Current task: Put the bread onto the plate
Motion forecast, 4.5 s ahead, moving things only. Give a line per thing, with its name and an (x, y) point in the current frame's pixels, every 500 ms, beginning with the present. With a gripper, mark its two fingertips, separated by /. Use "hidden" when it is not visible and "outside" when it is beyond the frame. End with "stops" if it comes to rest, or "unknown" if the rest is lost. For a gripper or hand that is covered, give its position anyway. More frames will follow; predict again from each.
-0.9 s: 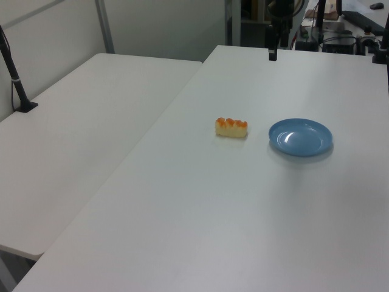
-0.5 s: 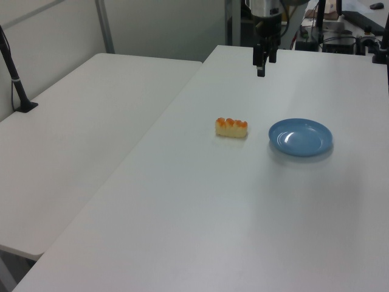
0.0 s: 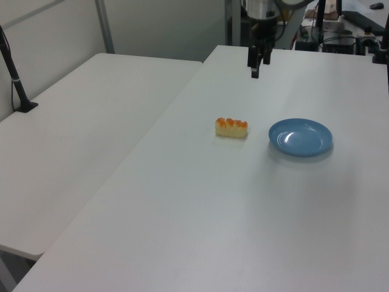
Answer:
bread loaf: (232, 128) (232, 128) (232, 128) (229, 129) (243, 121) (276, 118) (295, 125) (298, 130) stops
gripper: (266, 65)/(256, 78) (245, 96)/(238, 110) (237, 115)/(229, 130) (231, 130)/(226, 139) (236, 120)/(232, 128) (281, 121)/(278, 129) (296, 121)/(291, 134) (293, 113)/(287, 129) (283, 73)/(276, 89) (287, 48)/(278, 63)

